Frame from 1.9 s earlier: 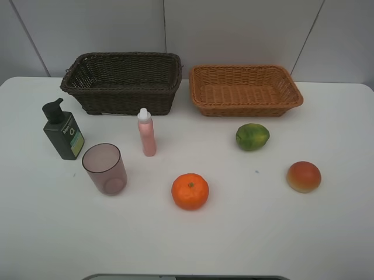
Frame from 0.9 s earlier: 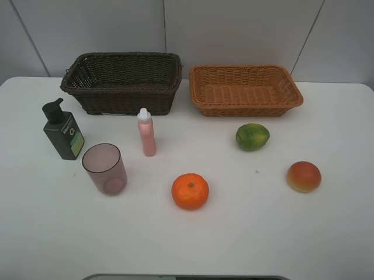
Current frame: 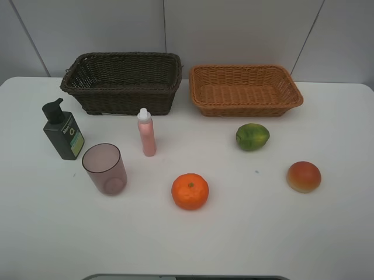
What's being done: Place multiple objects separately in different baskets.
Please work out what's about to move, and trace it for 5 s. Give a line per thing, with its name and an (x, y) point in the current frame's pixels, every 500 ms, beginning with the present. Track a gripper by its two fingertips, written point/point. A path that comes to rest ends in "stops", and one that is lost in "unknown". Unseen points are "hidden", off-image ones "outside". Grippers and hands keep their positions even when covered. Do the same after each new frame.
red-yellow peach: (304, 177) (304, 177) (304, 177) (304, 177) (304, 177) (304, 177) (306, 177) (307, 177) (307, 173) (306, 134) (288, 87)
black robot gripper: outside (334, 133)/(373, 132) (295, 143)/(342, 139) (285, 166)/(329, 163) (282, 178)/(323, 175) (284, 181)/(322, 178) (288, 181)/(322, 176) (290, 180)/(323, 174) (289, 175)/(323, 169) (287, 138)/(323, 130) (270, 92)/(305, 83)

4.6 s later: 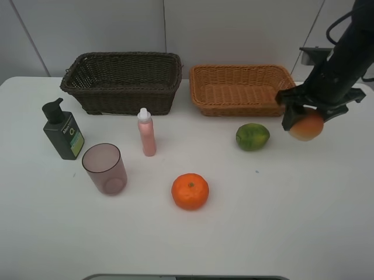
red-yellow peach: (306, 124) (284, 78) (259, 71) (244, 76) (238, 81) (233, 84) stops
black robot gripper: (286, 129)/(323, 121) (266, 83)/(301, 74) (244, 75)/(273, 67) (231, 79)/(257, 73) (225, 83)/(250, 77) (228, 80)/(261, 73) (236, 89)/(275, 82) (239, 105)/(280, 99) (238, 120)/(277, 114) (236, 131)/(275, 125) (234, 136)/(271, 129)

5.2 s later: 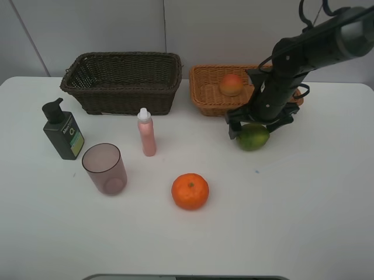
green lime: (252, 137) (252, 137) (252, 137) (252, 137) (252, 137) (260, 108) (262, 82) (263, 83) (264, 83) (261, 89) (258, 93)
black robot gripper: (233, 138)/(269, 131) (232, 144)/(269, 138) (234, 146)/(268, 140) (235, 146)/(268, 139) (235, 146)/(268, 139) (239, 118)/(278, 113) (241, 91)/(280, 85) (244, 91)/(280, 86) (246, 91)/(279, 86) (244, 90)/(277, 87) (242, 87)/(277, 84)

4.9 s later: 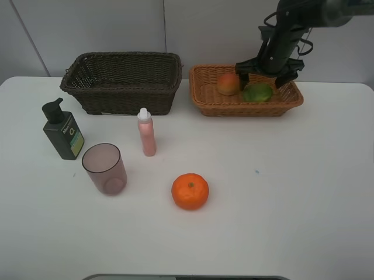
orange: (190, 191) (190, 191) (190, 191) (190, 191) (190, 191) (190, 191) (190, 191) (190, 191) (190, 192) (190, 193) (189, 184)
black robot gripper: (243, 90)/(278, 87) (233, 82)/(271, 75) (213, 107)/(247, 86) (200, 144)/(224, 115) (194, 185)/(204, 153) (192, 207)/(193, 174) (193, 209)/(193, 176) (193, 217)/(192, 182) (194, 218)/(191, 184) (195, 219)/(191, 184) (195, 210)/(190, 175)

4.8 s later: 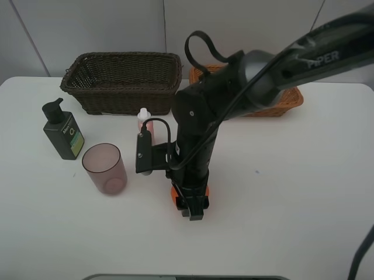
orange: (190, 192) (189, 170) (214, 117) (243, 78) (247, 66) (234, 75) (223, 86) (215, 91) stops
black robot gripper: (195, 218)/(191, 183) (195, 195)/(190, 161) (203, 132)/(223, 109) (225, 84)/(258, 72) (230, 68)/(263, 63) (219, 75)/(250, 72) (211, 83)/(243, 79) (208, 82)/(241, 76) (268, 81)/(298, 76) (331, 81)/(357, 76) outside

